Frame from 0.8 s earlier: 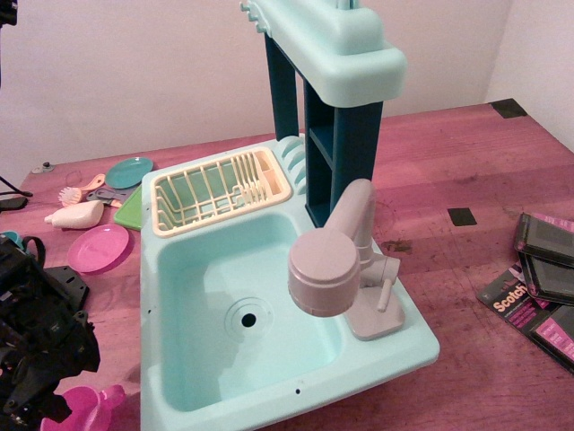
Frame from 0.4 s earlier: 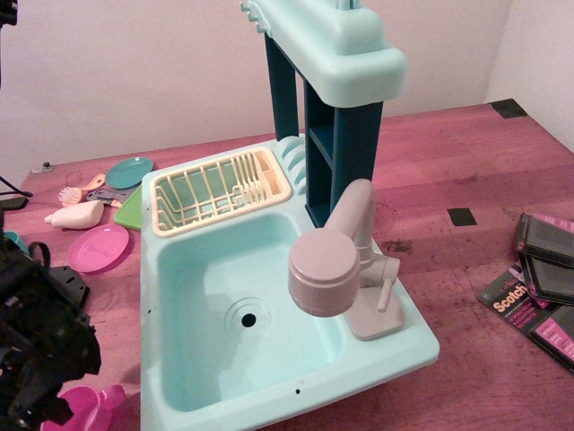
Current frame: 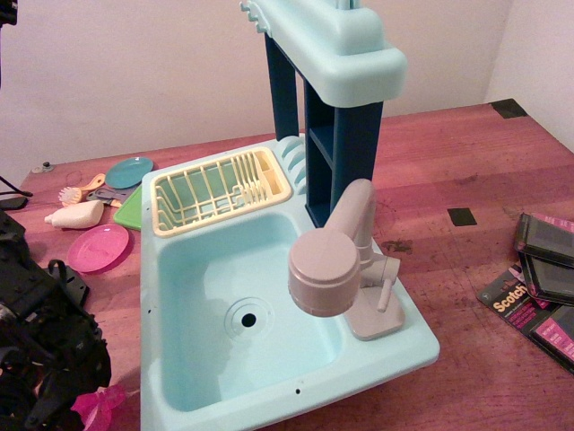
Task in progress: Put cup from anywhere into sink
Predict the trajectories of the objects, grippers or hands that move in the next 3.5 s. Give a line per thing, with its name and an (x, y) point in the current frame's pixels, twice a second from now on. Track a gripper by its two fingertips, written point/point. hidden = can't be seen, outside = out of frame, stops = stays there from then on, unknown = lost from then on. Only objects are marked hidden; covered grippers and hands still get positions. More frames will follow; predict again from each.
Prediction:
pink plastic cup: (80, 413) (79, 415) (76, 424) (60, 395) (100, 339) (157, 311) (183, 323) (190, 328)
black robot gripper: (77, 429)/(101, 388) (84, 428)/(103, 395) (91, 420)/(97, 409) (76, 382)/(82, 373) (113, 326)/(119, 317) (170, 299)/(175, 290) (193, 313)/(198, 305) (189, 330)/(205, 301)

